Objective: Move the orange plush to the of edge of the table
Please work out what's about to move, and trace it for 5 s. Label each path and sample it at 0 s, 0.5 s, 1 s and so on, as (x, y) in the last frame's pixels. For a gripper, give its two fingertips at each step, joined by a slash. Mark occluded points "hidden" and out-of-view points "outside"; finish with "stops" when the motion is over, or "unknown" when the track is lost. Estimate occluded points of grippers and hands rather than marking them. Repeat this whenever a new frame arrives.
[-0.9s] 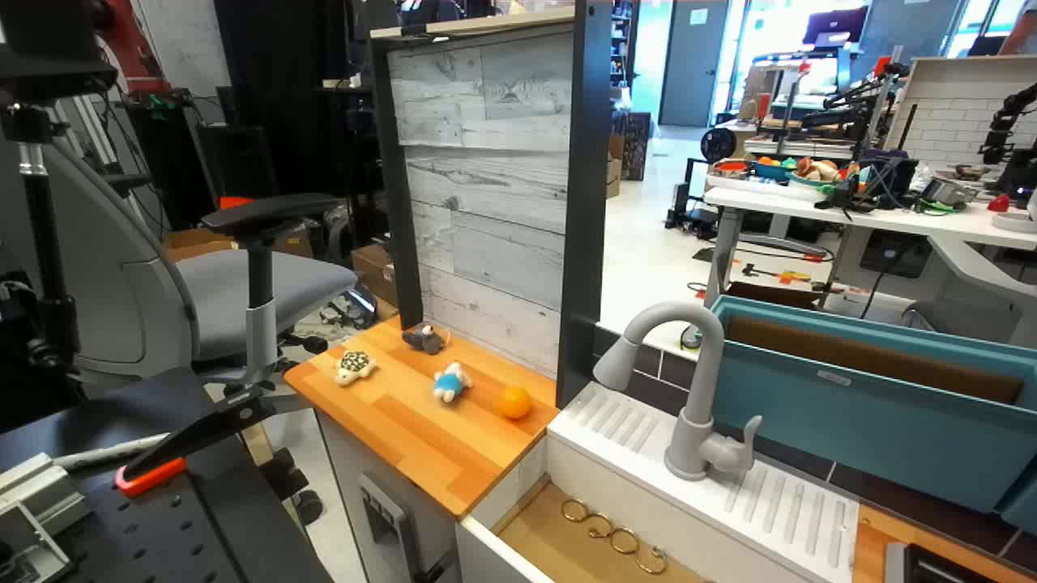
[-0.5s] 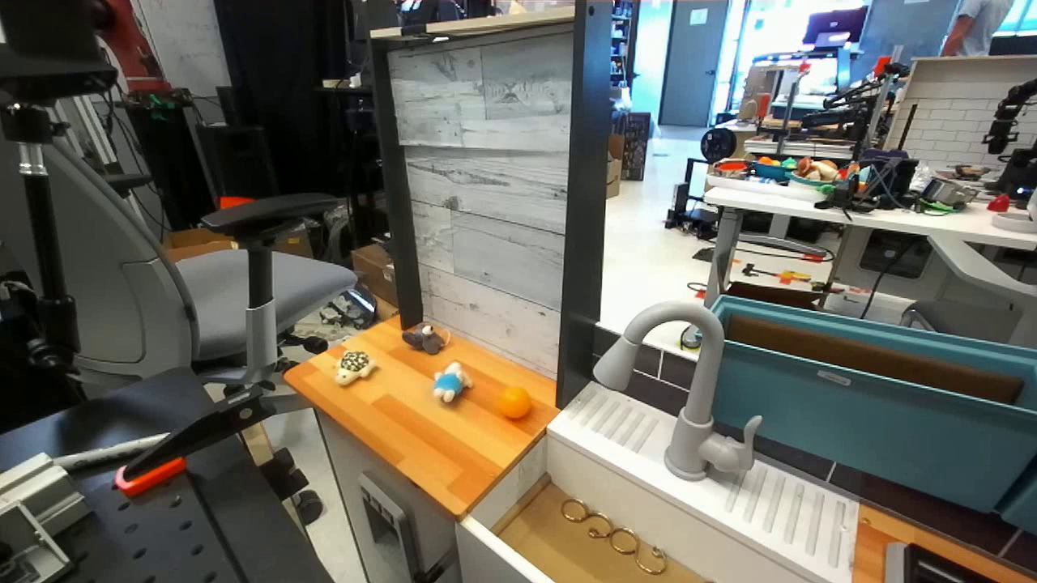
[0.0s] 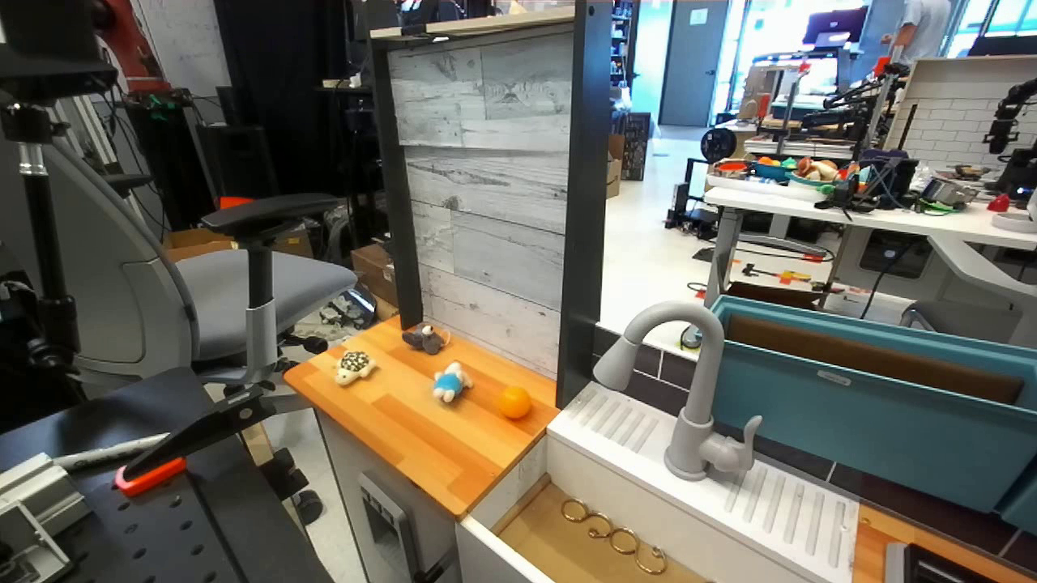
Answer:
gripper: outside/(57, 50) (142, 36)/(143, 107) (428, 236)/(356, 239) (526, 322)/(458, 312) (526, 341)/(469, 327) (533, 376)/(479, 358) (533, 398)/(480, 378) (536, 407)/(485, 387) (526, 413)/(490, 399) (526, 414)/(502, 406) (510, 410)/(486, 404)

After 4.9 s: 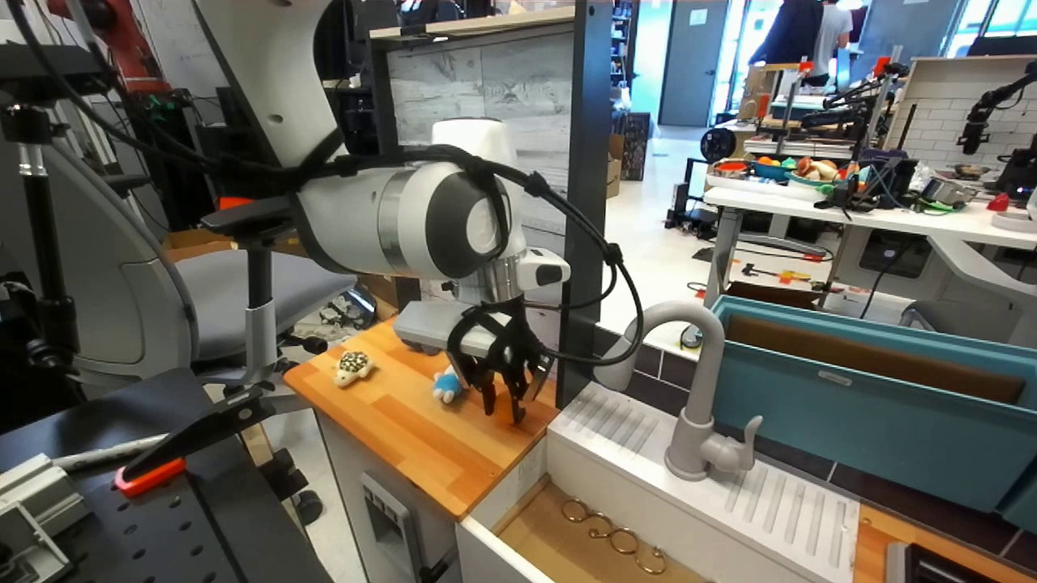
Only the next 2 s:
orange plush ball: (507, 395) (468, 380) (433, 418) (430, 434) (428, 449)
gripper: (520, 419)/(495, 413) (480, 401)/(455, 396) (445, 444)/(421, 436) (441, 458)/(414, 447) (464, 452)/(409, 430)

